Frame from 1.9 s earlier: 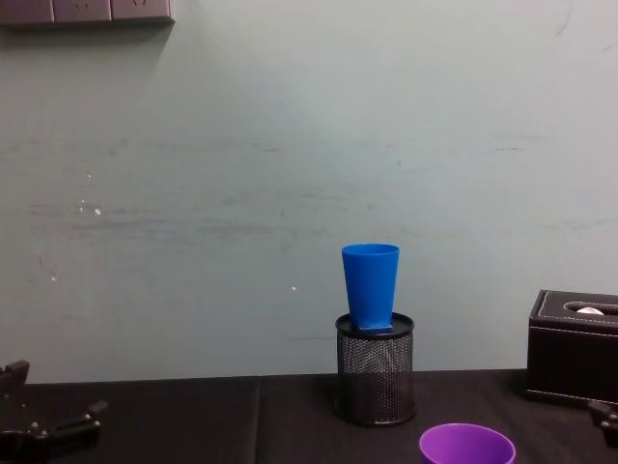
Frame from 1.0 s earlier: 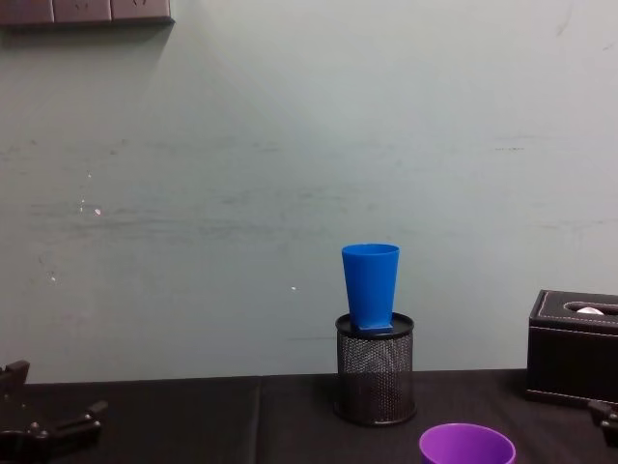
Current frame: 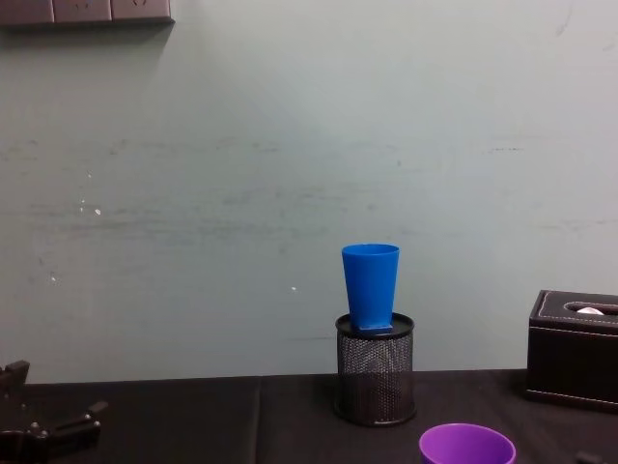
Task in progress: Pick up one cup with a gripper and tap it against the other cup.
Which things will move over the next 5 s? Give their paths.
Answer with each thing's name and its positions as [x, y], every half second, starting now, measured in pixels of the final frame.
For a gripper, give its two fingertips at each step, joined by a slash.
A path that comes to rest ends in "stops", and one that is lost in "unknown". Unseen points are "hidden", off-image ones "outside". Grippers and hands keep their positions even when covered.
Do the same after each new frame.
robot's right gripper: outside outside/[603, 459] outside/[549, 458] outside/[521, 458] outside/[499, 450] outside/[476, 450] outside/[477, 442] outside/[477, 444] outside/[469, 449] stops

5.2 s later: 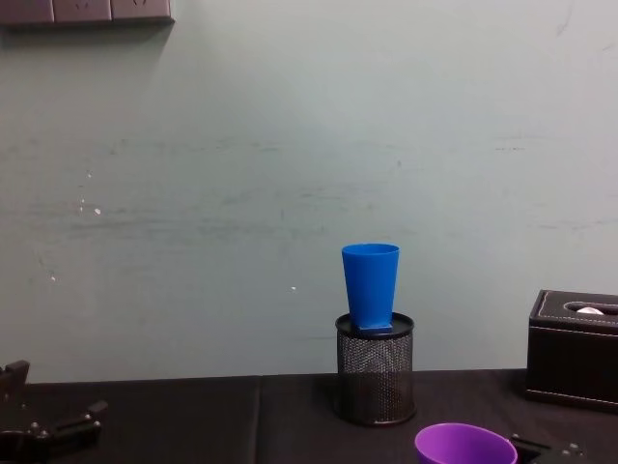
purple plastic cup: [465, 450] [460, 448] [455, 446] [458, 419] [460, 361] [458, 330] [458, 328] [458, 328] [451, 318] [442, 306] [429, 280]
robot's right gripper: outside/[468, 450] outside/[468, 450] outside/[458, 441] [425, 420]/[464, 388] [425, 339]/[463, 311] [423, 311]/[462, 286] [423, 312]/[462, 287] [423, 312]/[462, 287] [422, 312]/[461, 287] [418, 310]/[457, 285] [397, 260]/[435, 244]

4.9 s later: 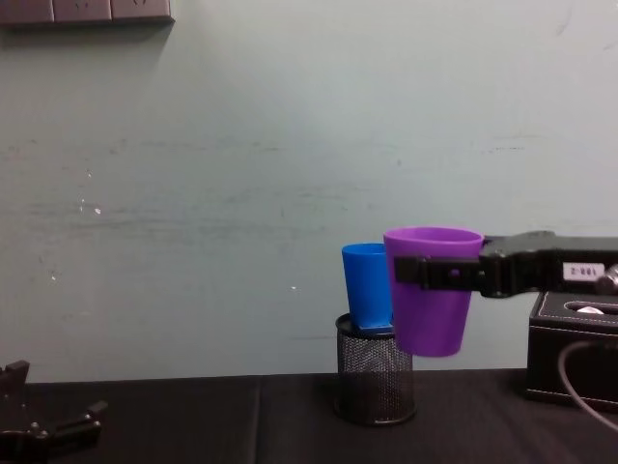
purple plastic cup: [432, 288] [420, 253] [409, 237] [400, 235] [391, 233] [384, 231] [383, 231] [382, 230] [381, 229] [381, 232] [378, 228]
robot's right gripper: [399, 270]/[437, 252] [390, 234]/[427, 223] [381, 217]/[417, 208] [372, 216]/[407, 207] [364, 217]/[399, 208] [358, 215]/[393, 206] [358, 215]/[393, 206] [355, 214]/[390, 204] [355, 212]/[390, 204] [356, 215]/[391, 207] [353, 211]/[388, 203]

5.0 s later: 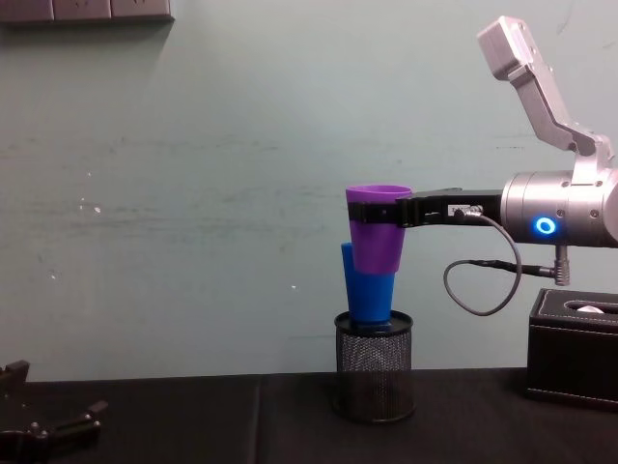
purple plastic cup: [378, 228] [379, 227] [378, 235] [374, 237] [371, 242] [386, 249] [400, 279] [413, 309] [424, 339] [426, 363] [425, 364]
robot's right gripper: [353, 211]/[388, 203] [354, 211]/[388, 203] [353, 218]/[387, 210] [350, 219]/[384, 211] [344, 223]/[379, 214] [358, 230]/[394, 219] [379, 249]/[415, 235] [391, 281]/[427, 266] [393, 326]/[428, 303] [393, 348]/[429, 324] [393, 348]/[429, 324]

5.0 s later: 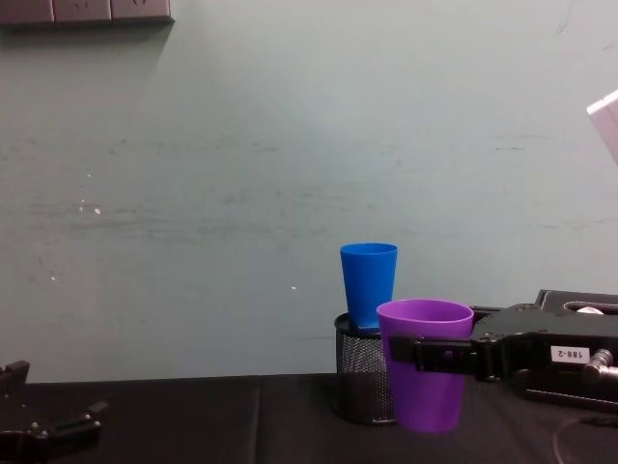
purple plastic cup: [425, 364] [425, 363] [424, 364] [422, 409] [422, 436] [420, 445] [421, 448] stops
robot's right gripper: [393, 348]/[429, 324] [394, 347]/[429, 323] [393, 348]/[429, 324] [390, 402]/[425, 371] [389, 456]/[424, 420] outside/[423, 441] outside/[422, 442] outside/[429, 436] [413, 366]/[470, 329] [533, 391]/[614, 373] [528, 399]/[608, 380]

